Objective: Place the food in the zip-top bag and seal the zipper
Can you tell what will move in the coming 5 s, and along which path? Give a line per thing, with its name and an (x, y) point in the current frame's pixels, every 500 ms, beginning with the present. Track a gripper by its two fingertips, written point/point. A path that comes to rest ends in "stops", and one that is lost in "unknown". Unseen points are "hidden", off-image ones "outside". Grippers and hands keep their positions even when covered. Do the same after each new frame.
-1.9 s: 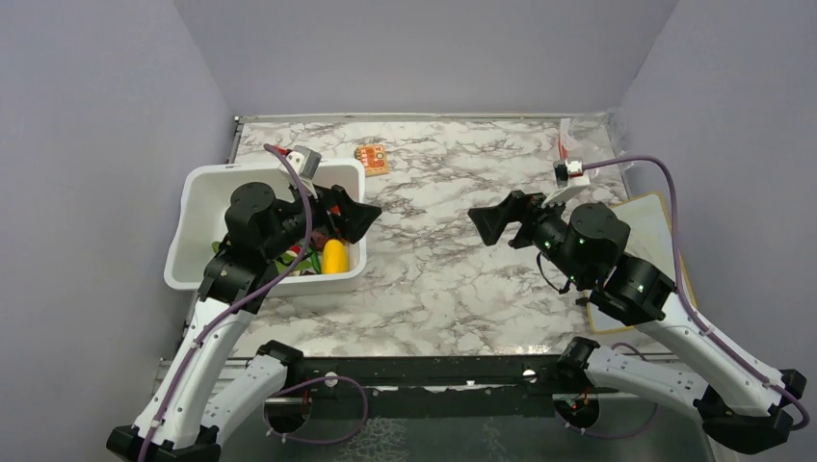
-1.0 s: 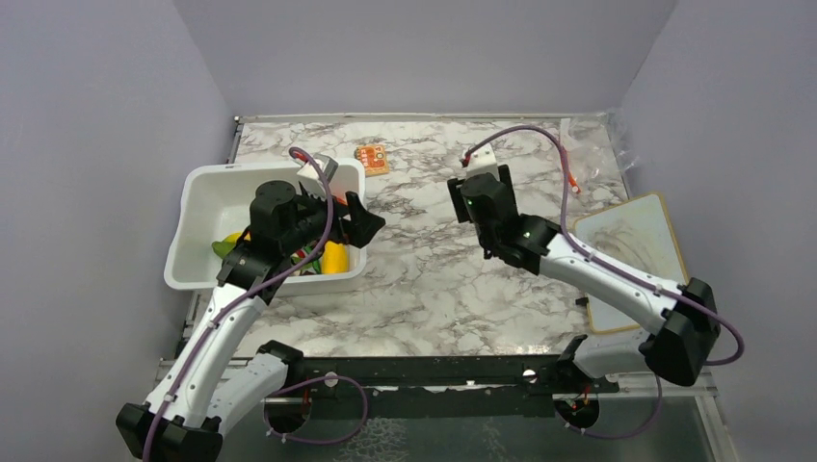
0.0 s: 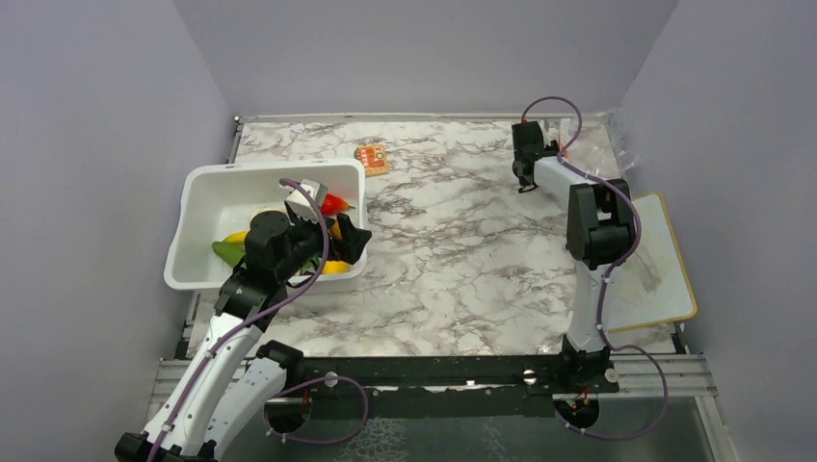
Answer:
clear zip-top bag with orange zipper: (596, 149) (596, 149) (597, 147) (598, 145) (599, 144) (577, 138) (541, 130) (513, 157) (490, 201) (465, 219) (450, 230)
robot's left gripper: (336, 219)/(370, 231) (336, 219)/(370, 231) (335, 218)/(369, 231) (337, 219)/(371, 232) (337, 219)/(371, 233) (338, 219)/(372, 233) (334, 218)/(369, 231) (338, 217)/(372, 229) (372, 214)/(393, 220) (413, 206)/(429, 208) (432, 216)/(443, 216)
robot's right gripper: (554, 179)/(565, 176) (566, 183)/(580, 178) (572, 184)/(586, 179) (577, 187)/(596, 181) (582, 185)/(600, 180) (586, 187)/(589, 186) (546, 177)/(548, 176) (507, 176)/(508, 176) (467, 229)/(468, 229) (446, 254)/(446, 253) (437, 269)/(437, 268)

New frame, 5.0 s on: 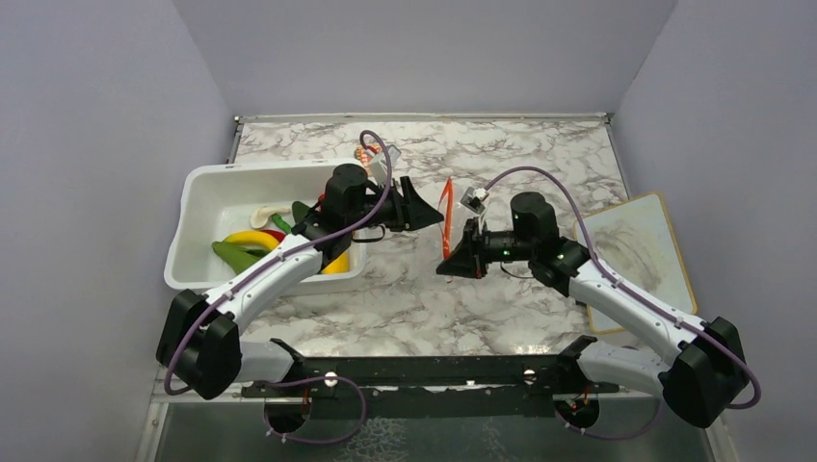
clear zip-top bag with orange zipper: (449, 230) (445, 234) (445, 234) (442, 228) (435, 228) (433, 236) (429, 239) (424, 238) (428, 240) (437, 241) (442, 239)
robot's left gripper: (432, 216)/(443, 216) (433, 219)/(443, 218) (440, 219)/(440, 219) (434, 212)/(434, 212) (429, 211)/(429, 211) (427, 215)/(427, 215) (421, 218)/(421, 218) stops
robot's right gripper: (437, 269)/(437, 268) (433, 274)/(434, 273) (433, 274)/(434, 271) (443, 238)/(454, 234) (442, 219)/(456, 224) (443, 233)/(452, 236) (449, 229)/(463, 232) (436, 220)/(446, 223) (429, 223)/(438, 227) (436, 224)/(443, 227) (459, 231)/(462, 231)

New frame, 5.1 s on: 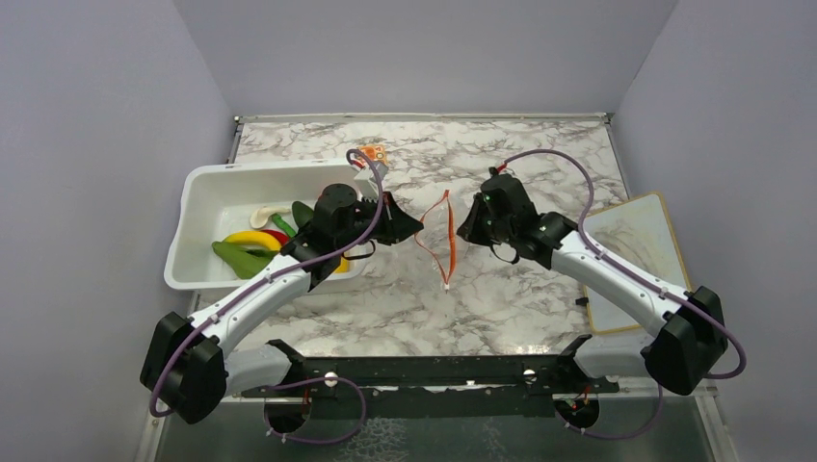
clear zip-top bag with orange zipper: (443, 239) (434, 241) (438, 244) (437, 232) (433, 240) (432, 243) (443, 244) (478, 231) (477, 246) (453, 255) (445, 257)
robot's left gripper: (422, 224)/(422, 224) (425, 223)/(425, 223) (428, 219)/(428, 219) (427, 220)/(427, 220) (421, 223)/(422, 223) (404, 222)/(404, 222) (402, 221)/(420, 224) (372, 202)/(399, 205) (323, 203)/(352, 199) (311, 207)/(334, 199) (314, 204)/(334, 196)
robot's right gripper: (460, 230)/(462, 230) (441, 227)/(456, 229) (432, 236)/(453, 238) (454, 219)/(457, 220) (449, 220)/(450, 220) (463, 227)/(464, 226) (463, 231)/(464, 230) (492, 214)/(493, 214) (488, 232)/(489, 232) (452, 243)/(452, 243) (445, 241)/(446, 241)

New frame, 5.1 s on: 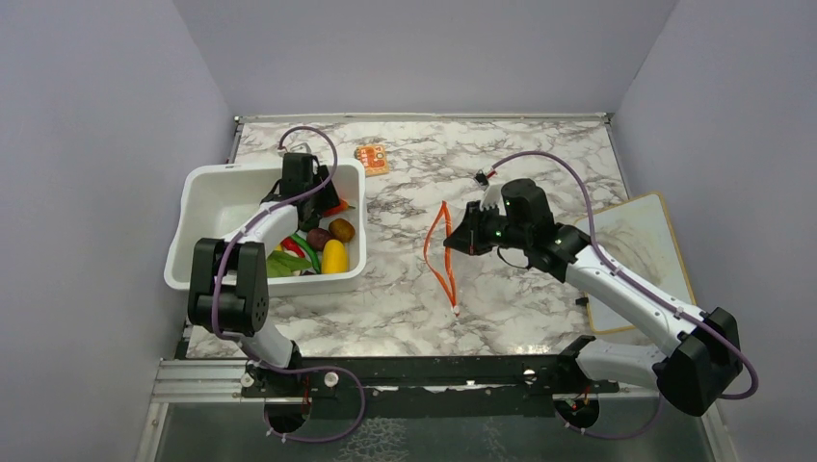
red-orange pear: (332, 204) (332, 205) (328, 209) (327, 197) (350, 197) (375, 218) (388, 231) (401, 244) (411, 253) (415, 258) (419, 264)
robot's left gripper: (314, 205)/(335, 198) (319, 201)/(332, 196) (317, 202)/(327, 199) (309, 190)/(319, 186) (341, 191)/(349, 189) (369, 213)/(374, 213) (400, 230)/(406, 232) (401, 234)/(408, 236) (404, 243)/(412, 245) (416, 247)/(423, 249) (406, 248)/(425, 253)
robot's right gripper: (445, 242)/(446, 242) (445, 244)/(446, 244) (447, 245)/(448, 245) (447, 249)/(448, 249) (441, 248)/(442, 248) (433, 248)/(434, 248) (430, 247)/(430, 247) (429, 247)/(429, 247) stops

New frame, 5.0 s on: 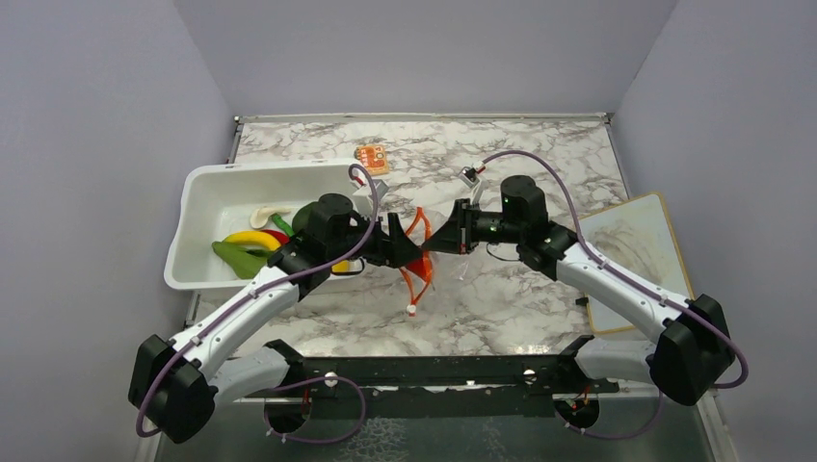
red-orange pear: (419, 264) (424, 264) (424, 264) (425, 265) (428, 267) (439, 273) stops
robot's left gripper: (406, 248)/(425, 253) (403, 229)/(424, 237) (391, 227)/(412, 233) (416, 240)/(419, 240) (414, 228)/(414, 228) (388, 213)/(411, 218) (330, 195)/(358, 194) (294, 203)/(323, 198) (293, 216)/(323, 212) (301, 223)/(323, 220) (301, 220)/(320, 217)
robot's right gripper: (423, 245)/(423, 245) (427, 246)/(428, 246) (431, 249)/(431, 249) (432, 248)/(432, 247) (445, 237)/(446, 237) (445, 242)/(445, 242) (447, 242)/(448, 242) stops

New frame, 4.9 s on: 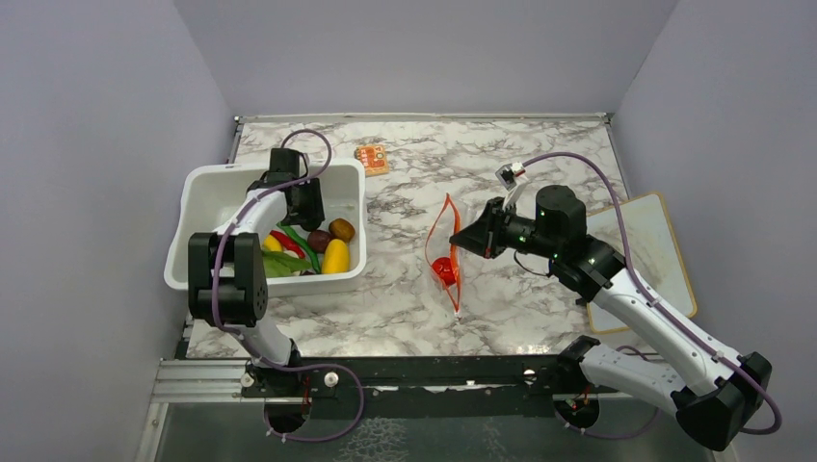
clear zip-top bag with orange zipper: (448, 255) (446, 258) (441, 264) (435, 265) (437, 263) (444, 261) (446, 260) (440, 259) (434, 258) (433, 260) (426, 257)
red-orange pear: (444, 271) (443, 274) (440, 281) (435, 283) (436, 280) (444, 276) (448, 274) (439, 274) (432, 275) (434, 275) (414, 274)
dark green avocado: (306, 214) (313, 208) (336, 203) (382, 214) (419, 241) (423, 250) (418, 252) (420, 256) (423, 261) (426, 265) (428, 257)
robot's left gripper: (302, 221)/(321, 218) (302, 222)/(321, 217) (324, 214)/(341, 212) (382, 222)/(395, 223) (414, 254)/(424, 255) (416, 259)/(427, 259) (409, 262)/(423, 262) (410, 260)/(428, 261) (409, 257)/(429, 259) (414, 251)/(417, 251) (418, 232)/(419, 232)
robot's right gripper: (451, 237)/(452, 237) (450, 238)/(451, 238) (445, 246)/(445, 246) (438, 247)/(439, 247) (436, 244)/(437, 244) (437, 241)/(437, 241) (434, 240)/(435, 239) (433, 239)/(433, 238) (433, 239)/(433, 239) (434, 241)/(434, 241) (450, 240)/(451, 240)

